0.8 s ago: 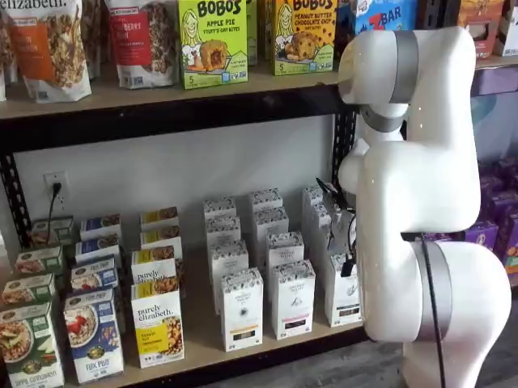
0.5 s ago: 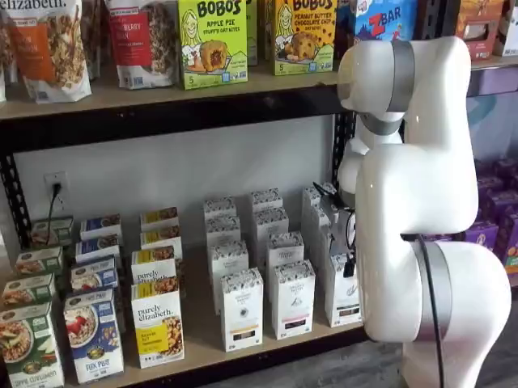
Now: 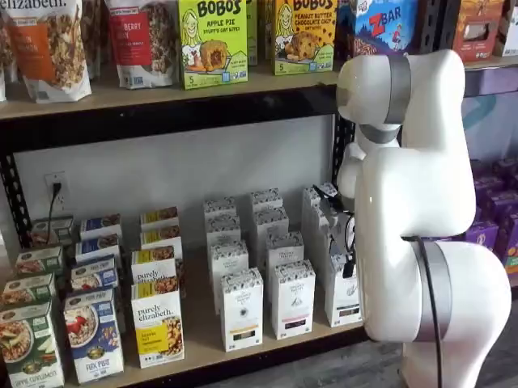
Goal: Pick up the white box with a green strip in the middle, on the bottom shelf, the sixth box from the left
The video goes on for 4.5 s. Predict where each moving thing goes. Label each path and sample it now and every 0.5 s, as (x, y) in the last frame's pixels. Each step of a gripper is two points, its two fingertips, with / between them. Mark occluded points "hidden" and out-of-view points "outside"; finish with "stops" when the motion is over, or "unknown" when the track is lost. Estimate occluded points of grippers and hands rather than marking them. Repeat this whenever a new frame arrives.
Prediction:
robot gripper: (347, 278)/(338, 256) (348, 282)/(339, 261) (349, 286)/(340, 265) (348, 287)/(340, 268) (346, 286)/(341, 272) (346, 287)/(342, 274) (348, 292)/(344, 279) (344, 291)/(340, 278) (340, 288)/(336, 275) (335, 285)/(331, 272)

